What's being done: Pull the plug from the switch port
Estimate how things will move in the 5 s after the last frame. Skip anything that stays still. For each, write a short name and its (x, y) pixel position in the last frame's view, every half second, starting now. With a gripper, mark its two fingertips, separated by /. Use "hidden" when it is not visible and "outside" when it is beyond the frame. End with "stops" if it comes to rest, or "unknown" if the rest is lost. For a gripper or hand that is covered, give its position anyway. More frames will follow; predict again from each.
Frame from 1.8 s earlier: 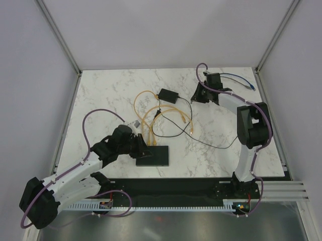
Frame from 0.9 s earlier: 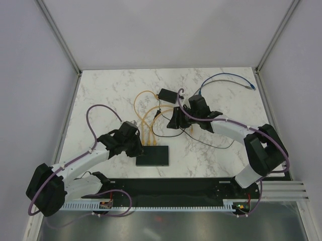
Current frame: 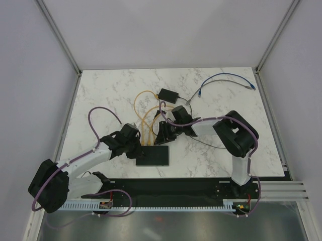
yellow ethernet cable: (144, 112) (144, 112) (144, 112) (144, 112) (144, 111) (144, 109) (148, 111) (156, 115) (177, 101) (200, 83) (217, 71)
robot's right gripper: (155, 143)/(159, 143) (154, 144)/(156, 144) (153, 144)/(155, 144) (155, 144)/(155, 144) (155, 143)/(155, 143) (155, 138)/(156, 138) (156, 133)/(157, 133) (167, 124)/(168, 124) (182, 100)/(182, 100) (208, 77)/(208, 77) (238, 76)/(239, 76)

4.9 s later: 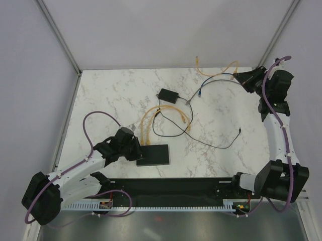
yellow ethernet cable: (217, 69) (218, 81) (218, 83) (220, 85) (221, 86) (222, 87) (223, 87) stops
yellow ethernet cable: (168, 119) (168, 119) (168, 119) (168, 119) (168, 119) (168, 119) (168, 119) (168, 119) (168, 119) (169, 121) (169, 113)
robot's right gripper: (235, 75)/(235, 75) (233, 95)/(233, 96) (229, 101)/(229, 102) (222, 96)/(229, 102) (176, 113)/(182, 113) (151, 141)/(157, 140) (147, 143)/(152, 142) (148, 144)/(150, 144) (148, 143)/(148, 143) (151, 143)/(151, 143) (152, 135)/(152, 135)

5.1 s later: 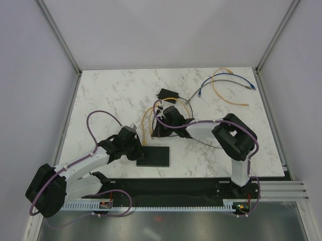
yellow ethernet cable: (169, 111) (164, 105) (206, 77) (229, 69) (241, 79) (236, 94) stops
robot's right gripper: (153, 135)/(153, 135) (156, 131)/(156, 131) (170, 105)/(170, 105) (206, 82)/(206, 82) (216, 94)/(216, 94) (207, 95)/(216, 100) (159, 122)/(166, 120) (146, 142)/(149, 141) (143, 143)/(146, 143) (143, 145)/(145, 145) (143, 145)/(144, 145)

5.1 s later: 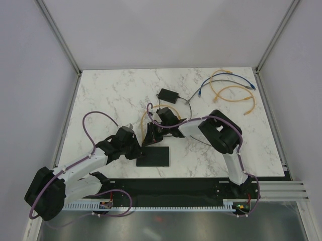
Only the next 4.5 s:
yellow ethernet cable: (158, 118) (156, 117) (157, 114) (157, 112) (173, 100) (202, 88) (211, 85) (199, 86) stops
robot's left gripper: (143, 155)/(144, 154) (143, 155)/(144, 154) (143, 154)/(144, 154) (142, 156)/(143, 155) (143, 156)/(144, 156) (143, 157)/(144, 157) (141, 159)/(142, 159) (141, 160)/(142, 160) (148, 162)/(152, 160) (153, 159)/(157, 155)
robot's right gripper: (143, 145)/(144, 145) (142, 143)/(143, 144) (145, 137)/(145, 137) (147, 131)/(147, 131) (162, 111)/(163, 111) (201, 88)/(201, 88) (205, 95)/(209, 96) (199, 110)/(209, 112) (198, 134)/(212, 137) (201, 142)/(214, 148)

